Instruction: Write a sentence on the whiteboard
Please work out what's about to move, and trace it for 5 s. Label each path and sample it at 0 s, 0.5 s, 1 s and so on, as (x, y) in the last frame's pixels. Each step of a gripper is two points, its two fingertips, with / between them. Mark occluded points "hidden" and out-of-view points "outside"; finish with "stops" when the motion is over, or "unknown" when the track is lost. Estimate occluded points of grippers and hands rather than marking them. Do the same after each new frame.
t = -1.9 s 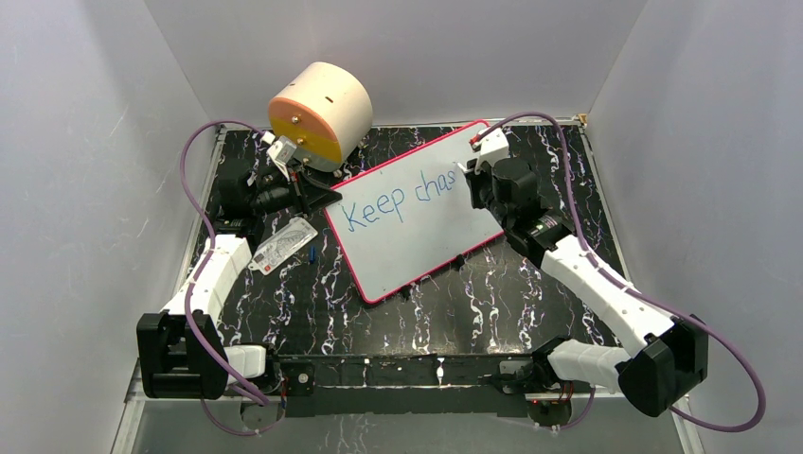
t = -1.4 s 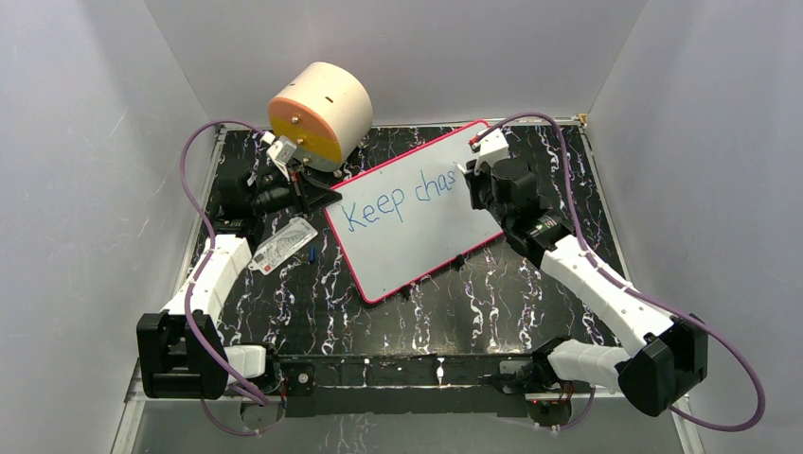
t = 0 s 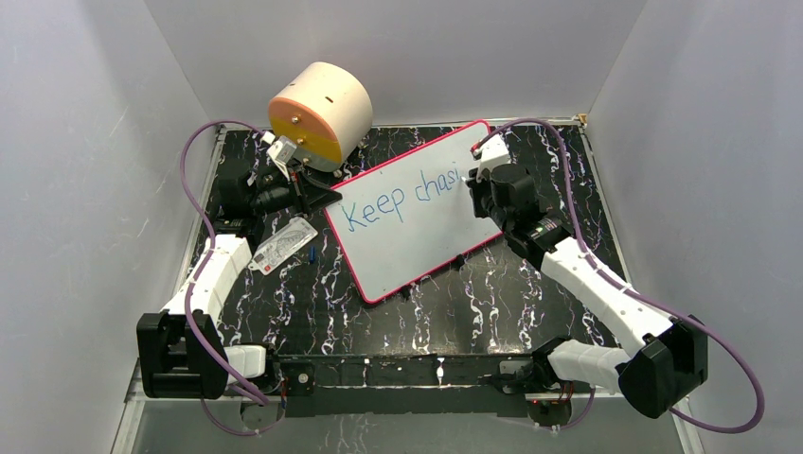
white marker pen: (473, 183) (473, 182) (473, 180) (474, 182) (474, 180) (474, 176) (475, 175) (478, 178) (484, 174) stops
robot's right gripper: (473, 189)/(476, 188) (472, 181)/(475, 180) (471, 181)/(474, 180) (474, 189)/(476, 188) (473, 187)/(476, 186) (473, 179)/(476, 178) (476, 179)/(479, 178) (479, 186)/(481, 186) (485, 180)/(488, 179) (485, 178)/(488, 177) (481, 173)/(484, 172)

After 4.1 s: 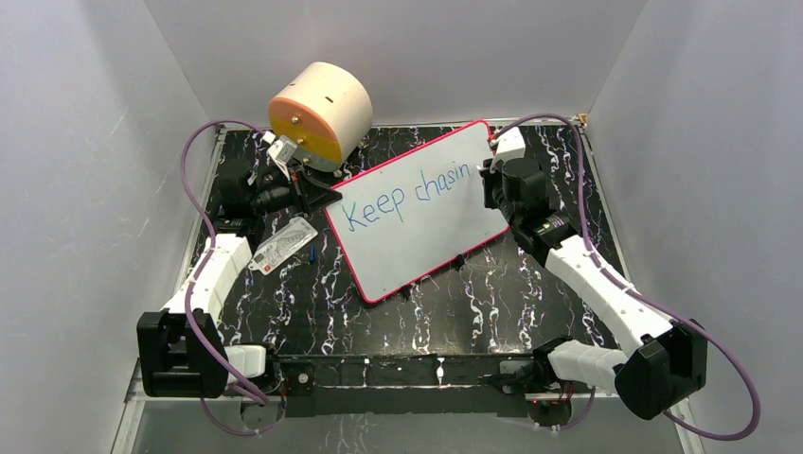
white marker pen: (486, 173) (486, 171) (482, 170) (483, 170) (484, 171) (486, 171) (487, 168) (487, 174) (487, 181) (486, 192) (485, 193)
robot's right gripper: (486, 179)/(489, 178) (485, 177)/(488, 176) (480, 173)/(483, 172) (480, 179)/(482, 179) (484, 182)/(487, 181) (485, 179)/(488, 178) (485, 175)/(488, 175) (485, 181)/(488, 181) (487, 191)/(490, 191) stops

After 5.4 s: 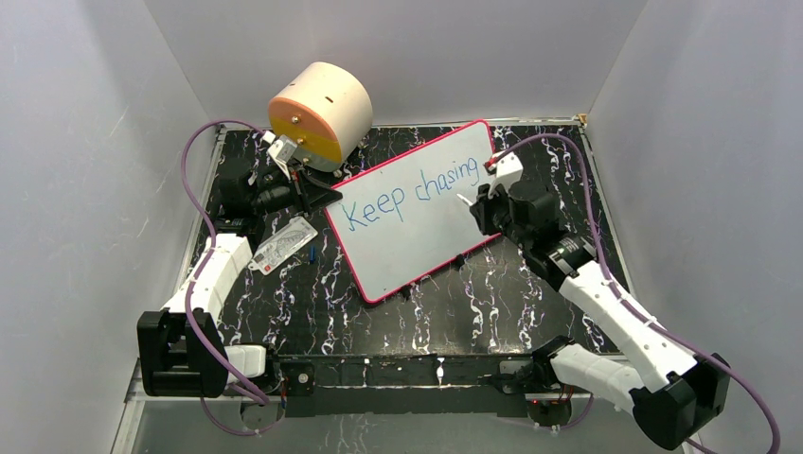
white marker pen: (474, 208) (450, 239) (426, 267) (411, 279) (400, 279) (390, 277) stops
robot's right gripper: (472, 207)/(475, 206) (449, 238)/(451, 236) (426, 263)/(429, 261) (412, 273)/(415, 271) (408, 272)/(410, 270) (398, 267)/(400, 266) (395, 266)/(398, 264) (395, 265)/(397, 264) (392, 266)/(395, 264) (391, 270)/(393, 268) (397, 275)/(399, 273)

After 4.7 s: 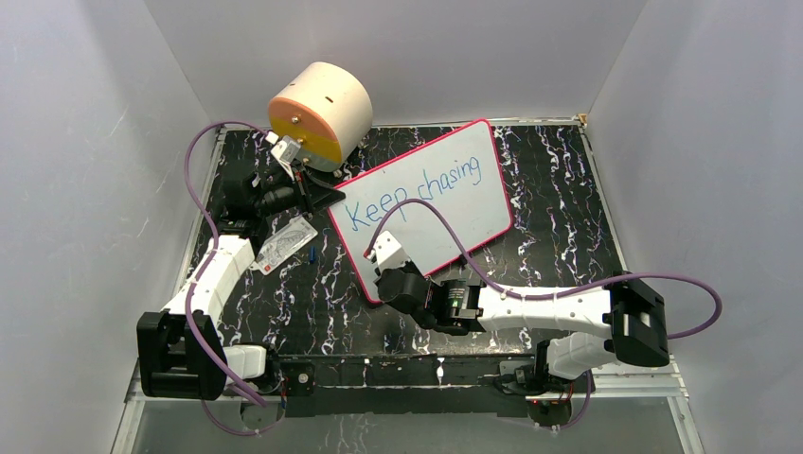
white marker pen: (381, 278) (385, 275) (390, 269) (390, 263) (389, 261) (390, 263) (390, 263) stops
robot's right gripper: (393, 274)/(395, 272) (398, 272)/(401, 270) (397, 260)/(399, 258) (396, 253)/(398, 251) (395, 253)/(398, 252) (399, 263)/(402, 261) (402, 268)/(405, 266) (402, 267)/(405, 266) (404, 261)/(406, 260) stops

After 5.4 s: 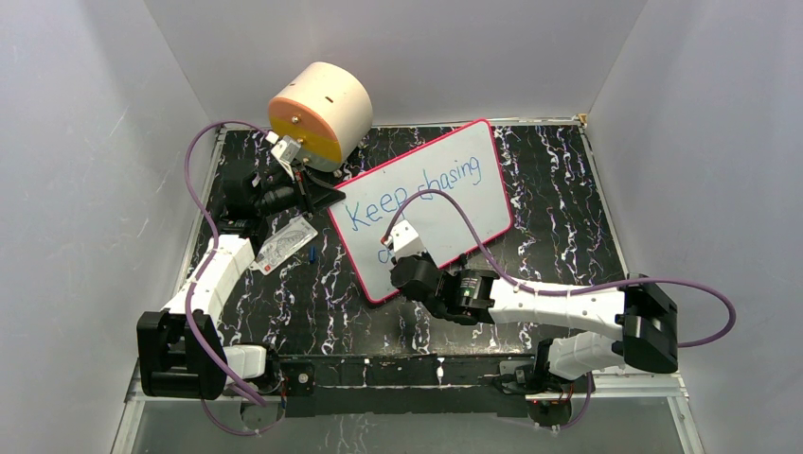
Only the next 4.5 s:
robot's right gripper: (408, 269)/(411, 267) (407, 265)/(410, 264) (404, 257)/(406, 256) (408, 251)/(411, 250) (414, 255)/(416, 254) (412, 259)/(415, 258) (413, 259)/(415, 257) (419, 256)/(422, 254) (417, 251)/(420, 249) (415, 250)/(418, 249)

